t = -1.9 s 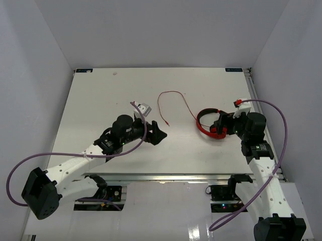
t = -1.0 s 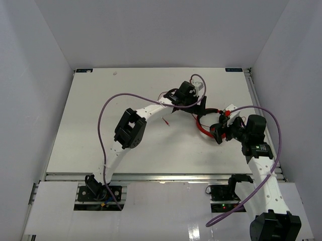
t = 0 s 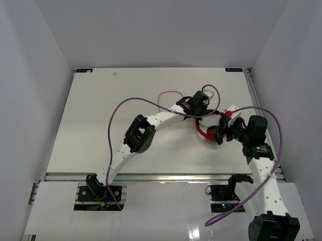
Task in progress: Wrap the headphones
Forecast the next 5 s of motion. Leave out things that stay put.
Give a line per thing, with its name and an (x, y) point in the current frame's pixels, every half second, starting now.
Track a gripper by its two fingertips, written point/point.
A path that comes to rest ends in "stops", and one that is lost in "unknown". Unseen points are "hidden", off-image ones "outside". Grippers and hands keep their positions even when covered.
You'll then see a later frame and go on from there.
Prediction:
red and black wired headphones: (212, 125) (176, 112) (160, 112) (166, 101) (173, 74) (170, 55) (153, 46) (137, 39) (157, 55) (163, 102) (172, 128)
robot's left gripper: (200, 116)/(200, 116) (152, 97)/(152, 97) (139, 106)/(139, 106) (142, 94)/(143, 94) (156, 70)/(156, 70) (154, 61)/(154, 61) (139, 56)/(140, 55) (122, 57)/(122, 56) (130, 57)/(131, 57) (141, 106)/(142, 106) (161, 111)/(161, 112)
robot's right gripper: (210, 132)/(223, 122) (206, 134)/(211, 115) (188, 129)/(187, 111) (184, 134)/(182, 116) (177, 128)/(173, 113) (172, 127)/(168, 119) (170, 126)/(170, 112) (168, 121)/(168, 121) (164, 120)/(164, 120) (195, 100)/(195, 99) (193, 93)/(193, 92)

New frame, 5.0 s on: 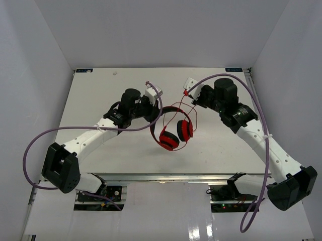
red and black wired headphones: (173, 129) (173, 136) (176, 123) (194, 95) (202, 67) (182, 31) (163, 46) (170, 114) (173, 108) (172, 59) (162, 58)
robot's left gripper: (162, 113)/(162, 113) (166, 116)/(166, 117) (166, 102)/(166, 102) (175, 83)/(176, 83) (189, 61)/(189, 61) (155, 37)/(156, 37) (124, 53)/(125, 53) (153, 101)/(154, 101) (164, 97)/(164, 98) (166, 55)/(167, 55) (133, 52)/(134, 52)
robot's right gripper: (193, 92)/(193, 92) (205, 90)/(205, 90) (206, 98)/(206, 98) (193, 103)/(193, 102) (174, 103)/(174, 97) (170, 120)/(169, 116) (172, 112)/(172, 112) (189, 93)/(189, 93) (192, 101)/(192, 100) (170, 122)/(170, 121) (173, 127)/(173, 127)

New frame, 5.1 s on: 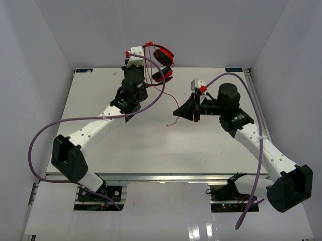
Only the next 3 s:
red and black wired headphones: (157, 64) (174, 117) (179, 120) (186, 108) (191, 94) (179, 98) (177, 116)
robot's left gripper: (130, 63)/(131, 63) (162, 103)/(162, 103) (167, 103)/(168, 104) (175, 97)/(175, 98) (169, 84)/(170, 84) (157, 103)/(158, 103) (156, 117)/(157, 117)
robot's right gripper: (173, 113)/(173, 113) (193, 98)/(193, 98) (192, 107)/(192, 106) (183, 112)/(183, 112) (182, 120)/(182, 120) (180, 125)/(180, 125) (179, 134)/(181, 133)

